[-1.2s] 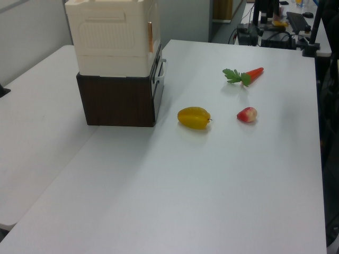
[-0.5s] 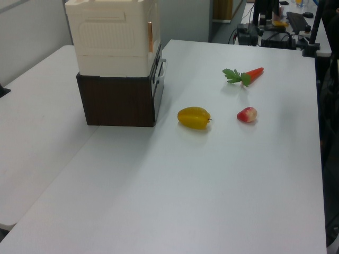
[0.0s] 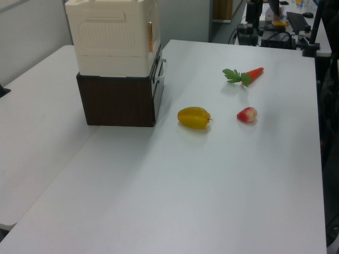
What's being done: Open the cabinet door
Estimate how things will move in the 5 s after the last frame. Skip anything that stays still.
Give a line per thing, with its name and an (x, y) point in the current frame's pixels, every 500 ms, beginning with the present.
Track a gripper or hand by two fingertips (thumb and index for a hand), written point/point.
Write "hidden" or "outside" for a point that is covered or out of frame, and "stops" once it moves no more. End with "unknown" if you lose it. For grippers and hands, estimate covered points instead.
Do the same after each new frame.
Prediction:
cream cabinet door with copper handle: (153, 26) (153, 26) (153, 26) (153, 26) (152, 26) (151, 25) (151, 25) (153, 25) (159, 25) (168, 23) (179, 20)
human hand: outside outside outside (335, 20)/(332, 15) (334, 19)/(330, 14) (334, 20)/(331, 15) (335, 23)/(332, 18) (337, 25)/(334, 21) outside outside outside
gripper: (258, 28)/(252, 34) (246, 31)/(244, 37) (216, 31)/(211, 38) (175, 36)/(168, 44) (158, 30)/(148, 39) (150, 35)/(145, 40) (150, 36)/(147, 38) (153, 37)/(150, 39) (164, 41)/(162, 43) (181, 39)/(179, 41) (217, 32)/(215, 33)

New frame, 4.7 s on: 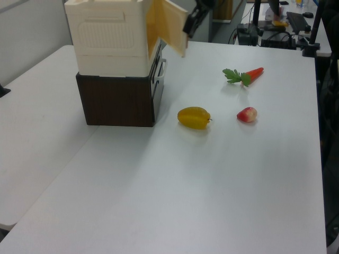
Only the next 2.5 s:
cream cabinet door with copper handle: (172, 23) (183, 19) (188, 15) (190, 13) stops
gripper: (192, 38)/(190, 39) (229, 27)/(224, 30) (257, 16)/(246, 22) (258, 17)/(247, 22) (257, 19)/(246, 25) (257, 20)/(247, 26)

